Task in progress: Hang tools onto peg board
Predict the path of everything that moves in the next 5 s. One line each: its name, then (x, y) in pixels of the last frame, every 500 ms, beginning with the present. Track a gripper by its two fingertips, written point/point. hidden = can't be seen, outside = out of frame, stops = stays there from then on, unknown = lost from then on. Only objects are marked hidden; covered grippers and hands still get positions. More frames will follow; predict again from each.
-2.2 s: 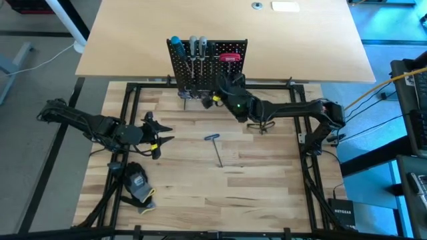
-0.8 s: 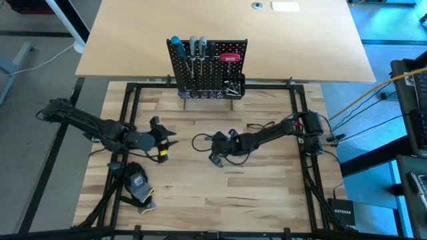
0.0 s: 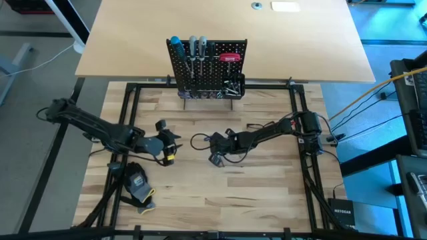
blue T-handle hex key: (216, 148) (215, 151) (215, 154) (214, 156) (213, 159) (213, 160) (213, 161) (214, 161) stops
robot's left gripper: (181, 138)/(182, 144) (190, 152)/(190, 159) (193, 150)/(194, 155) (194, 155)/(194, 160) (194, 155)/(194, 161) (199, 153)/(199, 159) (199, 156)/(199, 162) stops
robot's right gripper: (218, 150)/(218, 150) (214, 153)/(214, 153) (212, 156)/(212, 156) (211, 159)/(213, 154) (210, 160)/(212, 154) (210, 160)/(213, 154) (210, 159)/(211, 155) (210, 156)/(210, 156) (211, 152)/(211, 152) (212, 156)/(212, 155) (211, 158)/(212, 152)

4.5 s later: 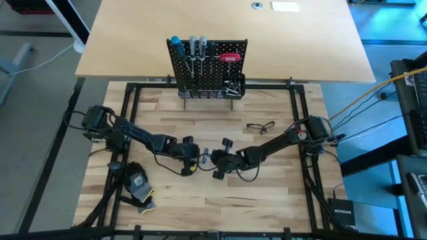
robot's left gripper: (199, 157)/(199, 162) (200, 157)/(199, 163) (202, 158)/(202, 164) (201, 158)/(200, 164) (200, 158)/(199, 163) (200, 156)/(200, 162) (199, 157)/(199, 162) (211, 153)/(211, 159) (213, 154)/(212, 160) (210, 157)/(210, 158) (209, 160)/(209, 160)
robot's right gripper: (212, 156)/(212, 155) (211, 158)/(212, 152) (210, 159)/(211, 157) (210, 158)/(210, 157) (209, 158)/(209, 158) (208, 162)/(209, 159) (209, 161)/(210, 156) (229, 163)/(230, 159) (237, 160)/(239, 156) stops

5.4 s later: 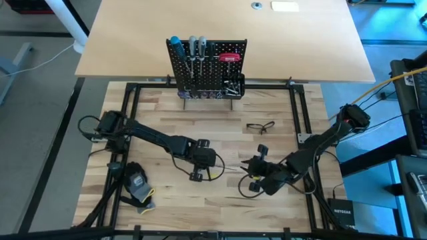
blue T-handle hex key: (215, 166) (209, 167) (209, 163) (211, 164) (213, 166) (214, 166) (221, 155) (224, 145) (218, 143) (214, 143) (209, 144)
robot's left gripper: (208, 164)/(208, 164) (201, 164)/(201, 164) (200, 161)/(200, 161) (204, 165)/(204, 165) (205, 165)/(205, 165) (205, 165)/(205, 165) (202, 156)/(200, 163) (197, 145)/(196, 153) stops
robot's right gripper: (241, 167)/(242, 162) (242, 173)/(243, 168) (233, 168)/(234, 164) (211, 169)/(212, 162) (209, 171)/(208, 161) (208, 164)/(208, 163) (213, 157)/(213, 156) (224, 145)/(224, 145) (220, 140)/(220, 140) (216, 140)/(216, 140) (208, 142)/(208, 142)

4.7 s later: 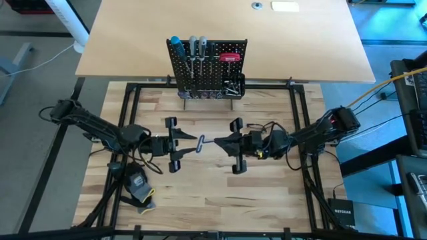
blue T-handle hex key: (213, 142) (206, 145) (207, 143) (192, 120) (199, 128) (203, 131) (204, 131) (206, 132) (207, 133) (208, 133) (211, 120)
robot's left gripper: (197, 139)/(197, 148) (197, 143)/(197, 149) (194, 144)/(194, 144) (179, 125)/(179, 125) (188, 129)/(188, 130) (193, 132)/(193, 133) (193, 133)/(193, 133) (196, 134)/(196, 134) (196, 135)/(196, 135) (196, 134)/(196, 135) (190, 128)/(191, 135)
robot's right gripper: (215, 140)/(215, 140) (207, 142)/(207, 142) (207, 144)/(207, 142) (213, 142)/(216, 131) (213, 141)/(217, 132) (206, 137)/(209, 129) (206, 132)/(209, 127) (206, 132)/(207, 129) (208, 131)/(209, 129) stops

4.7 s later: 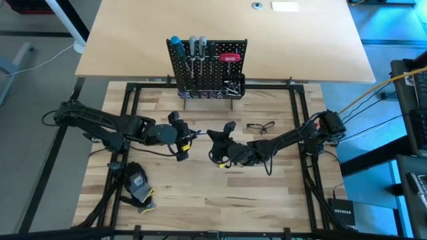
blue T-handle hex key: (208, 133) (213, 110) (217, 88) (220, 73) (219, 91) (217, 110) (213, 131) (210, 147) (209, 149) (208, 149) (206, 147)
robot's left gripper: (196, 133)/(197, 136) (180, 125)/(182, 131) (174, 119)/(176, 125) (174, 119)/(176, 125) (174, 119)/(176, 126) (179, 123)/(181, 130) (199, 133)/(199, 140) (208, 146)/(206, 154) (211, 149)/(210, 155) (211, 152)/(211, 152) (208, 148)/(207, 148)
robot's right gripper: (208, 131)/(208, 130) (211, 126)/(211, 126) (215, 91)/(215, 91) (219, 70)/(219, 70) (217, 70)/(218, 70) (212, 98)/(213, 98) (209, 135)/(209, 135) (207, 149)/(207, 148) (207, 151)/(207, 151) (207, 151)/(207, 151) (205, 155)/(204, 149)

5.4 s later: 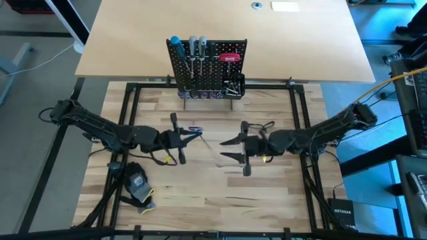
blue T-handle hex key: (202, 138) (193, 158) (186, 166) (186, 166) (186, 166) (187, 166) (186, 167) (186, 167) (188, 163) (191, 159) (191, 144)
robot's left gripper: (202, 134)/(202, 134) (202, 133)/(202, 134) (188, 145)/(188, 152) (186, 160)/(184, 166) (188, 165)/(186, 169) (188, 167)/(187, 169) (187, 168)/(187, 168) (188, 167)/(188, 167) (194, 159)/(194, 160) (197, 159)/(197, 159) (197, 141)/(197, 142)
robot's right gripper: (219, 152)/(219, 143) (220, 147)/(221, 139) (224, 159)/(225, 150) (220, 166)/(221, 157) (220, 166)/(221, 157) (220, 166)/(221, 157) (220, 165)/(221, 157) (223, 168)/(223, 159) (224, 168)/(225, 158) (213, 168)/(213, 158) (209, 160)/(211, 150)

